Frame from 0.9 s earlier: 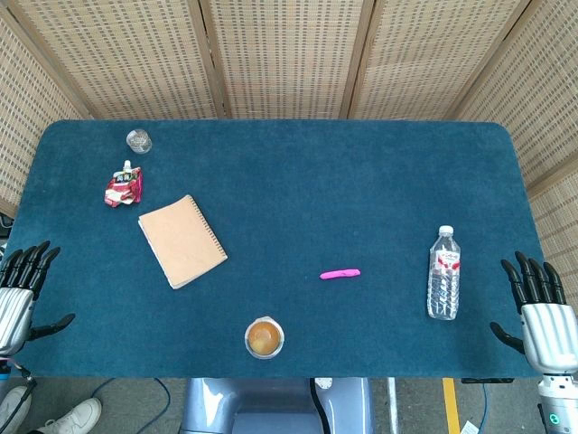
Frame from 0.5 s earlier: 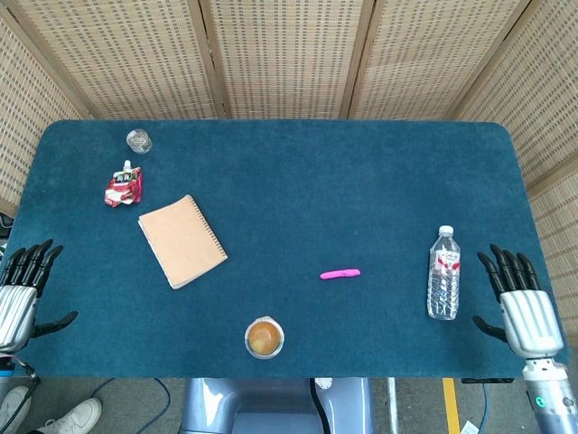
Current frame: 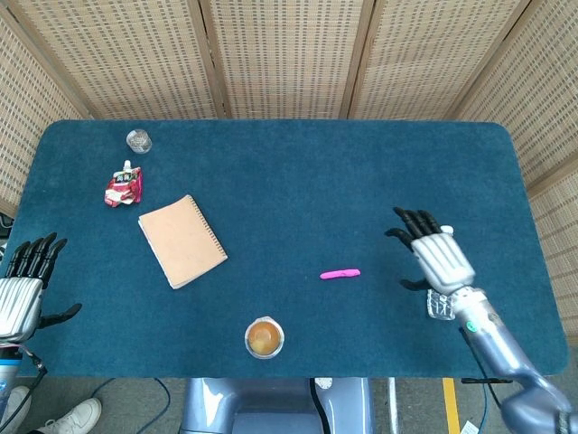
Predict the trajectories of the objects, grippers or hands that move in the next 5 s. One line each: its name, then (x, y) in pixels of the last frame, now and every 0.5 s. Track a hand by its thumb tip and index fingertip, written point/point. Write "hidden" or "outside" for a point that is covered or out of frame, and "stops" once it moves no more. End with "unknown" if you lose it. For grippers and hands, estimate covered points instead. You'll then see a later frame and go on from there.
pink plasticine stick: (340, 274) (340, 274) (340, 274) (340, 274) (340, 274) (340, 274) (339, 275) (333, 272) (308, 264) (265, 257) (255, 257)
left robot hand: (81, 305)/(67, 240) (84, 302)/(71, 237) (86, 302)/(72, 237) (85, 302)/(72, 237) (86, 301)/(72, 236) (87, 302)/(73, 237) (87, 303)/(74, 237) (89, 301)/(77, 236) (102, 289)/(97, 225) (133, 261)/(144, 201) (207, 257)/(222, 224)
right robot hand: (401, 281)/(386, 233) (359, 283)/(346, 251) (341, 283)/(331, 261) (338, 282)/(332, 264) (338, 281)/(334, 266) (339, 280)/(336, 268) (339, 280)/(335, 270) (332, 278)/(329, 268) (308, 270)/(305, 260) (265, 261)/(263, 253) (255, 261)/(253, 252)

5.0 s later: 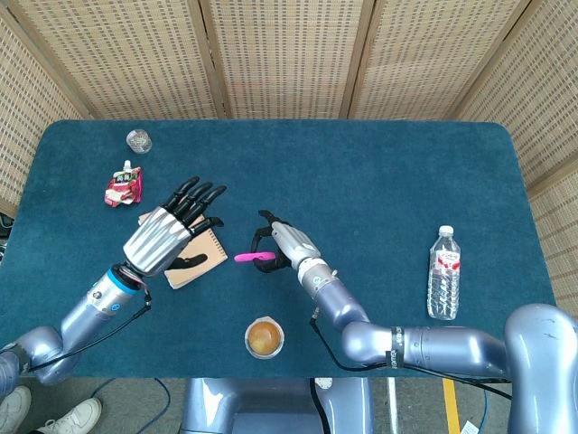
pink plasticine stick: (255, 257) (261, 254) (264, 255) (266, 255) (267, 255) (269, 255) (270, 255) (272, 254) (274, 253) (274, 252) (259, 243)
left robot hand: (207, 257)/(222, 224) (228, 269)/(243, 243) (240, 264)/(253, 245) (251, 262)/(261, 246) (256, 263)/(265, 249) (258, 264)/(267, 250) (261, 263)/(269, 250) (263, 261)/(269, 251) (264, 260)/(269, 251) (260, 256)/(264, 248) (245, 245)/(247, 237)
right robot hand: (255, 261)/(253, 252) (261, 259)/(259, 250) (264, 259)/(262, 250) (266, 259)/(264, 251) (268, 259)/(267, 251) (269, 259)/(268, 250) (271, 259)/(270, 250) (274, 258)/(272, 250) (276, 258)/(274, 249) (279, 257)/(278, 248) (286, 254)/(285, 247)

